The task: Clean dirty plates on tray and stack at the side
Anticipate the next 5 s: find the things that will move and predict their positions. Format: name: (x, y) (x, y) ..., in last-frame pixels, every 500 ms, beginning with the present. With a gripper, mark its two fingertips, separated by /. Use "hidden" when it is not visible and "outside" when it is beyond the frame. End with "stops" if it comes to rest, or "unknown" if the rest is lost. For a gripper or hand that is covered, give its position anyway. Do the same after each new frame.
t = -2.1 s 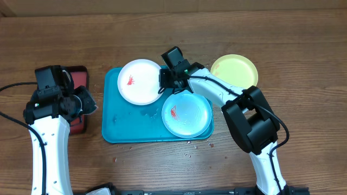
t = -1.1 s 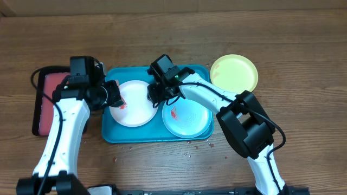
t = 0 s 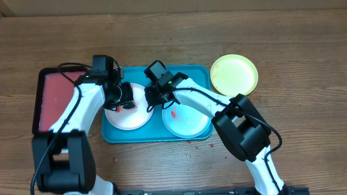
white plate: (129, 107) (131, 106) (132, 105) (132, 106) (134, 105) (145, 84) (151, 70) (156, 67) (196, 61) (235, 58) (234, 73)
green and pink sponge: (127, 98) (125, 103) (131, 97) (127, 102) (109, 99) (85, 87) (75, 90) stops
robot's left gripper: (128, 99)/(129, 99) (120, 106)/(121, 106) (125, 101)/(125, 101) (124, 104)/(124, 104) (100, 99)/(100, 99) (75, 90)/(75, 90) (67, 92)/(67, 92) (67, 93)/(67, 93) stops
robot's right gripper: (152, 98)/(152, 98) (154, 97)/(154, 97) (155, 97)/(155, 97) (155, 97)/(155, 97) (157, 96)/(157, 96) (167, 71)/(167, 71) (160, 57)/(160, 57) (166, 52)/(166, 52) (210, 51)/(210, 51) (263, 63)/(263, 63) (251, 78)/(264, 85)

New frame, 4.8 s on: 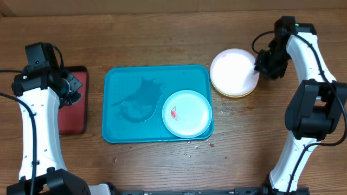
light blue plate: (187, 114) (187, 114) (187, 114) (187, 112) (186, 110) (186, 110) (186, 110) (186, 110) (176, 107) (164, 103) (156, 101)
green and pink sponge: (74, 90) (74, 90) (74, 90) (74, 90) (74, 90) (75, 90) (75, 90) (76, 90) (87, 86) (99, 81) (108, 78)
robot's left gripper: (70, 93)/(70, 92) (70, 93)/(70, 92) (70, 92)/(70, 92) (70, 92)/(70, 92) (70, 92)/(70, 92) (70, 92)/(70, 92) (71, 91)/(71, 91) (72, 91)/(72, 91) (79, 88)/(79, 88) (104, 81)/(105, 81) (106, 80)/(106, 80)
robot's right gripper: (252, 74)/(263, 79) (243, 75)/(258, 81) (193, 95)/(207, 89) (199, 101)/(206, 99) (198, 103)/(205, 100) (194, 90)/(203, 87) (200, 95)/(207, 92) (202, 99)/(208, 97) (193, 98)/(193, 98) (173, 101)/(196, 105) (173, 108)/(184, 111)

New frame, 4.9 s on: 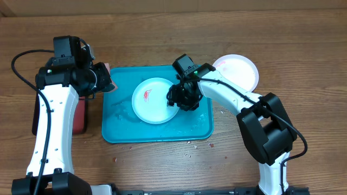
light blue plate: (156, 101) (156, 101) (156, 101) (155, 101) (150, 100) (150, 100) (149, 100) stops
green and pink sponge: (108, 78) (108, 78) (108, 78) (107, 77) (118, 76) (136, 86) (146, 96) (137, 97) (141, 88) (136, 94) (123, 93)
robot's left gripper: (106, 80)/(106, 80) (106, 80)/(106, 80) (106, 80)/(106, 80) (106, 80)/(106, 80) (116, 78)/(116, 78) (136, 88)/(136, 88) (149, 98)/(149, 98) (129, 100)/(129, 100) (141, 86)/(142, 86) (140, 95)/(140, 95) (118, 96)/(118, 96)
robot's right gripper: (168, 105)/(181, 108) (174, 109)/(182, 113) (176, 111)/(180, 113) (176, 111)/(177, 111) (169, 100)/(176, 99) (173, 101)/(175, 102) (173, 101)/(173, 101) stops

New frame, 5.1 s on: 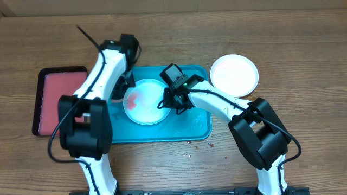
light blue plate: (147, 102) (151, 93) (155, 84) (160, 83) (170, 76) (176, 70) (181, 69) (204, 66) (228, 66) (235, 75) (235, 75)
green and pink sponge: (120, 93) (103, 89) (86, 85) (82, 84) (82, 84) (82, 84) (82, 84) (83, 85) (84, 86) (81, 87) (62, 91)
robot's left gripper: (115, 91)/(115, 91) (83, 85)/(83, 85) (80, 85)/(80, 85) (80, 84)/(81, 84) (80, 84)/(81, 84) (80, 84)/(81, 84) (80, 84)/(81, 84) (81, 85)/(81, 84) (82, 86)/(83, 86) (82, 86)/(82, 86) (61, 88)/(61, 88)
robot's right gripper: (172, 103)/(172, 103) (173, 103)/(173, 103) (178, 81)/(178, 81) (182, 76)/(182, 76) (188, 66)/(188, 66) (194, 59)/(194, 59) (188, 64)/(188, 64) (234, 61)/(234, 61) (264, 64)/(264, 64) (245, 67)/(267, 77) (193, 67)/(217, 69)

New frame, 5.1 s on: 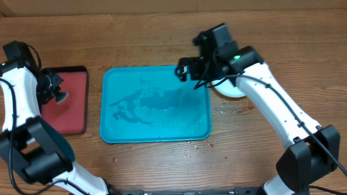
green and pink sponge: (58, 92) (66, 100) (65, 100) (65, 100) hidden hidden hidden hidden hidden hidden hidden
robot's left gripper: (57, 92)/(57, 92) (65, 103)/(68, 99) (51, 96)/(66, 81) (48, 73)/(70, 58) (78, 107)/(109, 101) (82, 111)/(111, 102) (86, 110)/(113, 100) (92, 113)/(116, 102) (97, 118)/(120, 106) stops
robot's right gripper: (175, 73)/(199, 71) (157, 84)/(181, 78) (158, 84)/(183, 79) (188, 88)/(218, 82) (196, 98)/(226, 90) (198, 100)/(229, 91) (202, 105)/(233, 97) (208, 96)/(239, 90) (248, 98)/(275, 100) (244, 113)/(269, 108) (249, 108)/(274, 104)

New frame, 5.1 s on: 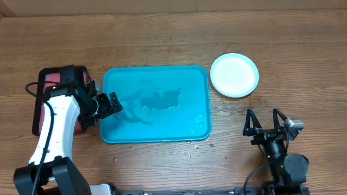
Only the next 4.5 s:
robot's left gripper: (98, 120)/(121, 108) (98, 120)/(121, 108) (98, 120)/(121, 108) (100, 116)/(124, 107) (114, 110)/(141, 116) (104, 107)/(133, 112) (101, 111)/(130, 114) stops

